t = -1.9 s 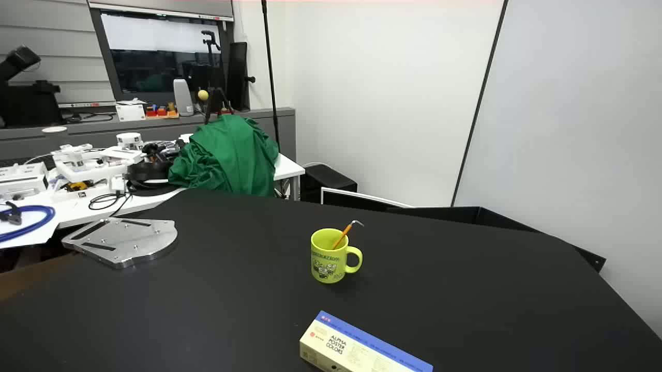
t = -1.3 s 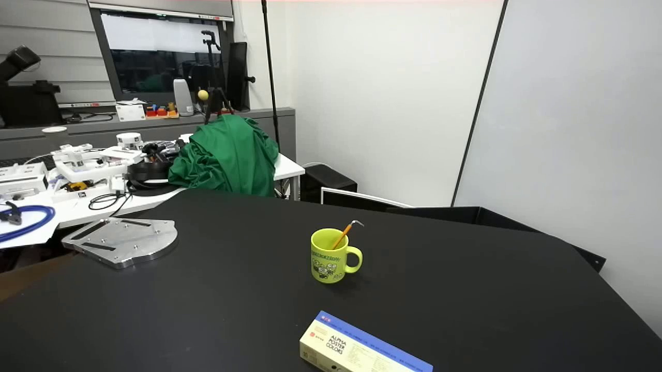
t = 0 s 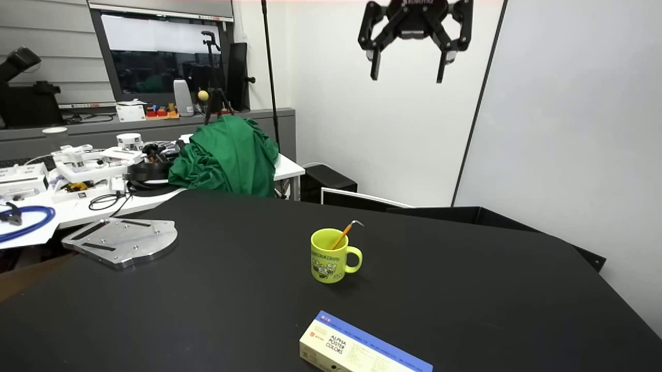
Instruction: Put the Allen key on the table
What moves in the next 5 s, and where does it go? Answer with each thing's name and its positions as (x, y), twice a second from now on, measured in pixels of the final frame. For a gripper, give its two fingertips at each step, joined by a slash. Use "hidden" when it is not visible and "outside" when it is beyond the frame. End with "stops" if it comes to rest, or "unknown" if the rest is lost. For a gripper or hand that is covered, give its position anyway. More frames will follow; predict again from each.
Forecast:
gripper: (437, 80)/(377, 78) (413, 134)/(372, 128) (378, 153)/(355, 145) (370, 188)/(359, 178) (365, 191)/(359, 183) (375, 195)/(367, 185) (374, 195)/(366, 185) (374, 202)/(365, 191) (369, 220)/(361, 208) (360, 228)/(352, 215) (352, 232)/(348, 224)

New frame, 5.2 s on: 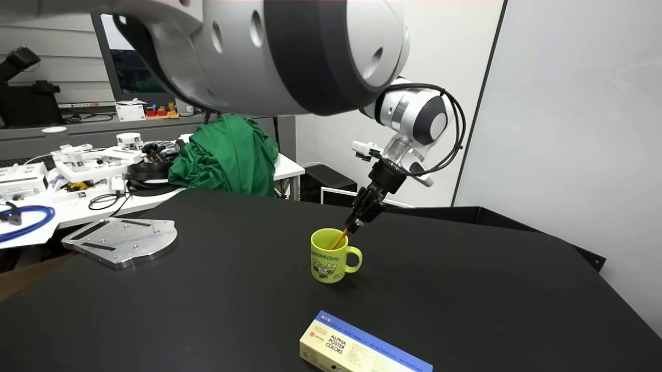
orange Allen key: (336, 244) (334, 232) (335, 218) (366, 198) (418, 209) (438, 215) (442, 221) (436, 236) (422, 256) (413, 266) (407, 268)
gripper: (351, 232)/(348, 227) (348, 229)/(347, 228) (348, 202)/(347, 201) (378, 178)/(377, 177) (426, 193)/(425, 191) (440, 206)/(439, 204) (439, 209)/(438, 207) (425, 237)/(424, 235) (404, 259)/(403, 258) (388, 260)/(387, 258) (383, 261)/(383, 260)

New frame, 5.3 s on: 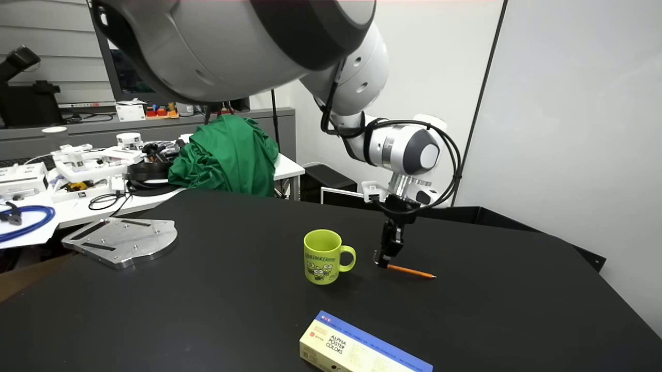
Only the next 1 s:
gripper: (382, 267)/(382, 265) (384, 270)/(382, 265) (384, 220)/(379, 208)

